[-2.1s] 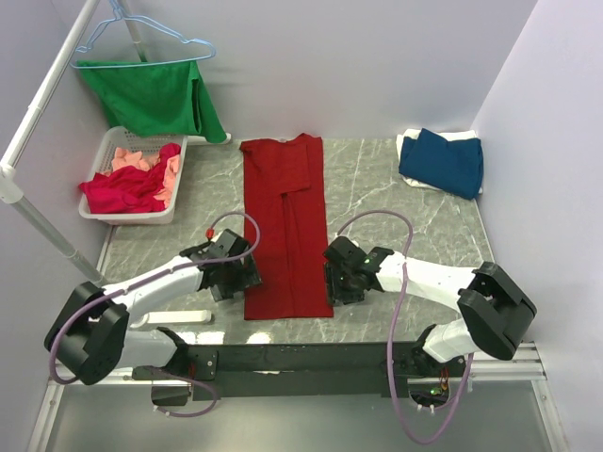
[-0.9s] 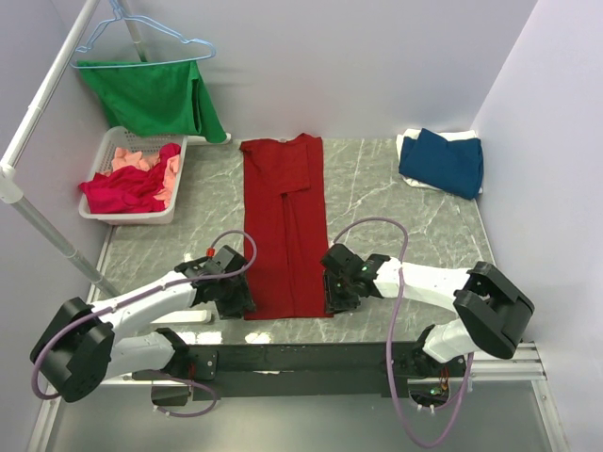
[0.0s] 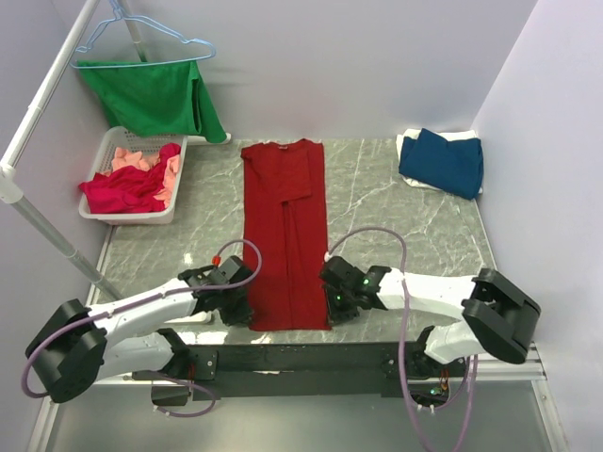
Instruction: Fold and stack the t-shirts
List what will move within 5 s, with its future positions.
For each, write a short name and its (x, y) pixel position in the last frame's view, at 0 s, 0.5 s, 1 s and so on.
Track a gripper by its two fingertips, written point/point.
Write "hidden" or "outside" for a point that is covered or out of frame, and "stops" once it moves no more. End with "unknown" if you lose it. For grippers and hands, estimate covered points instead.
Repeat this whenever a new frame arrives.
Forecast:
dark red t-shirt: (286, 236) (288, 243) (288, 229) (288, 216) (287, 210) stops
robot's left gripper: (252, 324)/(252, 324) (249, 330)/(249, 330) (253, 288)/(253, 288) (254, 240)/(254, 240) (251, 221)/(251, 221) (236, 193)/(251, 186) (240, 232)/(252, 228) (253, 239)/(263, 236) (258, 218)/(268, 216) (240, 191)/(251, 187) (242, 232)/(257, 225)
robot's right gripper: (328, 324)/(328, 324) (333, 327)/(333, 327) (329, 282)/(329, 282) (334, 240)/(334, 240) (326, 220)/(326, 220) (333, 185)/(339, 186) (329, 227)/(335, 228) (313, 230)/(318, 230) (306, 212)/(310, 212) (322, 196)/(326, 197) (334, 235)/(349, 238)

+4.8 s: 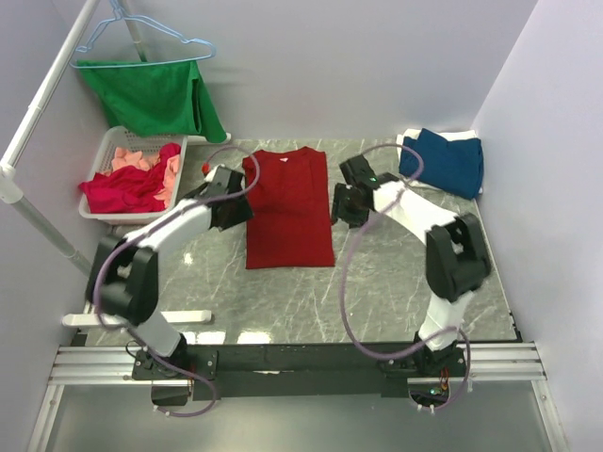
dark red t-shirt: (287, 209) (287, 209) (287, 209) (287, 209) (287, 209) (287, 215) (290, 236) (291, 236) (291, 226) (291, 220) (292, 216)
robot's left gripper: (235, 225)/(250, 219) (248, 250)/(262, 244) (249, 256)/(262, 250) (243, 264)/(256, 258) (250, 266)/(258, 262) (249, 270)/(249, 270) (245, 288)/(245, 288) (241, 278)/(241, 278) (244, 242)/(244, 242) (247, 208)/(247, 208) (255, 194)/(255, 194)
robot's right gripper: (333, 224)/(349, 226) (326, 263)/(339, 265) (320, 261)/(332, 263) (320, 259)/(330, 261) (322, 259)/(325, 260) (323, 265)/(323, 265) (328, 291)/(328, 291) (331, 281)/(331, 281) (333, 244)/(333, 244) (325, 213)/(325, 213) (327, 206)/(327, 206)

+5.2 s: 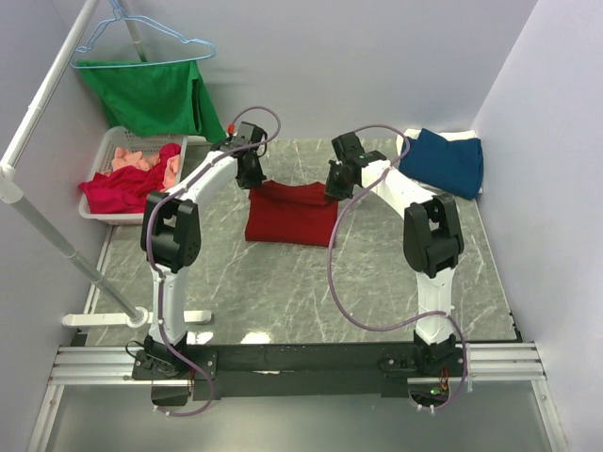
dark red t-shirt: (292, 214) (292, 212) (292, 211) (292, 211) (292, 211) (292, 211) (291, 211) (339, 178) (389, 154) (413, 148) (429, 141)
robot's left gripper: (256, 189)/(256, 189) (229, 179)/(246, 173) (248, 193)/(266, 188) (233, 200)/(251, 193) (218, 193)/(235, 184) (210, 191)/(228, 182) (205, 189)/(223, 180) (204, 187)/(221, 178) (205, 189)/(222, 180) (211, 194)/(227, 185) (214, 191)/(230, 181)
robot's right gripper: (327, 200)/(327, 200) (335, 186)/(340, 188) (329, 196)/(337, 199) (326, 214)/(341, 219) (330, 212)/(343, 217) (318, 211)/(326, 214) (323, 214)/(323, 214) (362, 166)/(362, 166) (414, 146)/(414, 146) (442, 135)/(442, 135) (465, 131)/(465, 131)

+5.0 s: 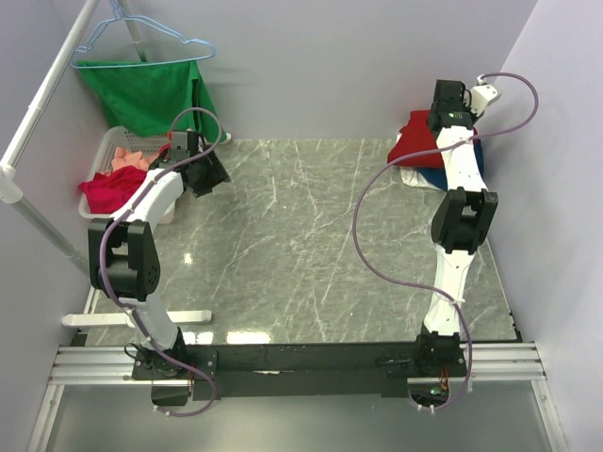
dark red t-shirt: (431, 140) (429, 139) (422, 139) (427, 134) (429, 146) (446, 154) (450, 158) stops
robot's left gripper: (214, 191)/(230, 181) (214, 190)/(230, 180) (215, 190)/(230, 180) (215, 190)/(231, 180) (216, 191)/(232, 182) (219, 191)/(235, 182) (222, 192)/(238, 183) (221, 197)/(237, 189) (216, 195)/(233, 187) (213, 207)/(230, 199) (214, 207)/(231, 198)
robot's right gripper: (466, 131)/(466, 131) (452, 118)/(452, 118) (444, 119)/(444, 119) (451, 118)/(451, 118) (456, 142)/(456, 142) (483, 156)/(483, 156) (476, 150)/(489, 164) (429, 137)/(447, 147) (415, 137)/(434, 145) (410, 149)/(428, 157) (405, 159)/(419, 165)

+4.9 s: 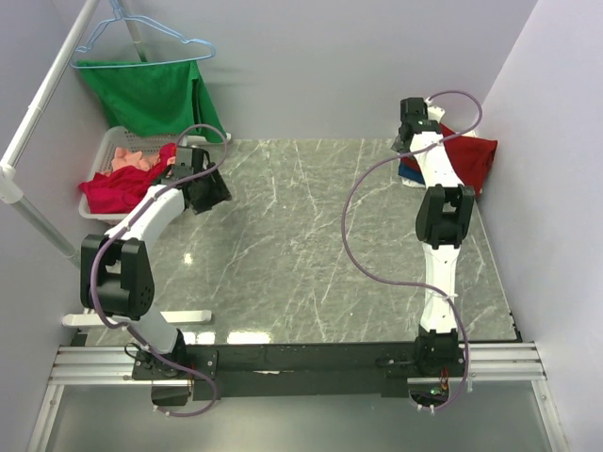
robot's left gripper: (213, 208)/(230, 200) (215, 205)/(232, 197) (217, 205)/(234, 196) (217, 205)/(233, 196) (217, 205)/(234, 196) (218, 202)/(235, 194) (219, 202)/(236, 194) (219, 204)/(236, 196) (217, 202)/(235, 193) (213, 193)/(240, 182) (218, 197)/(246, 189)
robot's right gripper: (404, 154)/(421, 161) (412, 169)/(412, 169) (411, 200)/(411, 200) (407, 190)/(411, 192) (407, 166)/(416, 170) (401, 166)/(413, 171) (409, 172)/(409, 172) (411, 185)/(411, 185) (405, 183)/(418, 189) (397, 148)/(412, 156) (343, 186)/(360, 189)

